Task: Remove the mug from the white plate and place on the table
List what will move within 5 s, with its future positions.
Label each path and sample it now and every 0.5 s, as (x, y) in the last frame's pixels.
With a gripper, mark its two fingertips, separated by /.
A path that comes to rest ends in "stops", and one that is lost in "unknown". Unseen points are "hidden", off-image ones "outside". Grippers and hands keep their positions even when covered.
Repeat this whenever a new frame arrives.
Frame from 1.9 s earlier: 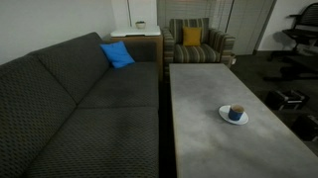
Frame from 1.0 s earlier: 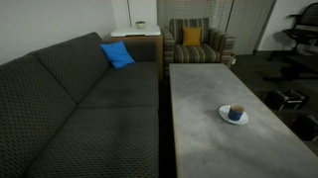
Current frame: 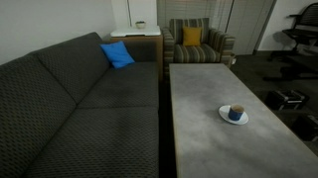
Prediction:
black robot gripper: outside outside outside outside outside (292, 37)/(312, 38) (288, 36)/(309, 37) (270, 58)/(291, 57) (253, 79)/(275, 78) (246, 85)/(268, 84) (238, 94)/(258, 93)

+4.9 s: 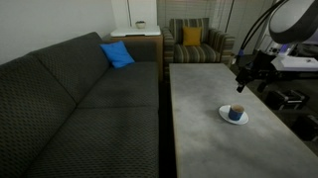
black robot gripper: (239, 91)/(260, 91) (233, 100)/(253, 100) (232, 105)/(252, 106) (231, 110)/(253, 112) (232, 113)/(253, 115) (227, 114)/(247, 115) (226, 116)/(246, 117) (227, 118)/(247, 119) (228, 118)/(246, 119) stops

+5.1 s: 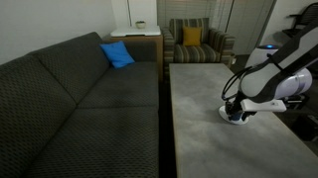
blue mug: (237, 113) (236, 112) (235, 112) (235, 112) (234, 111) (232, 111) (226, 109) (218, 111) (212, 117) (212, 120) (212, 121)
black robot gripper: (230, 118)/(243, 120) (230, 116)/(242, 118) (231, 114)/(241, 118) (231, 113)/(240, 118) (231, 112)/(239, 118) (230, 112)/(238, 117) (223, 109)/(231, 116) (215, 111)/(222, 118) (210, 116)/(217, 123) (210, 120)/(217, 127) (209, 120)/(217, 128)

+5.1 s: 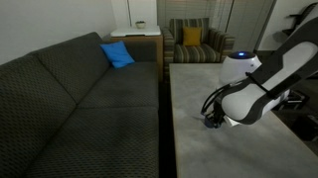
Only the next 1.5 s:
black robot gripper: (209, 120)/(217, 128) (208, 120)/(215, 129) (207, 121)/(222, 123) (207, 119)/(225, 116)

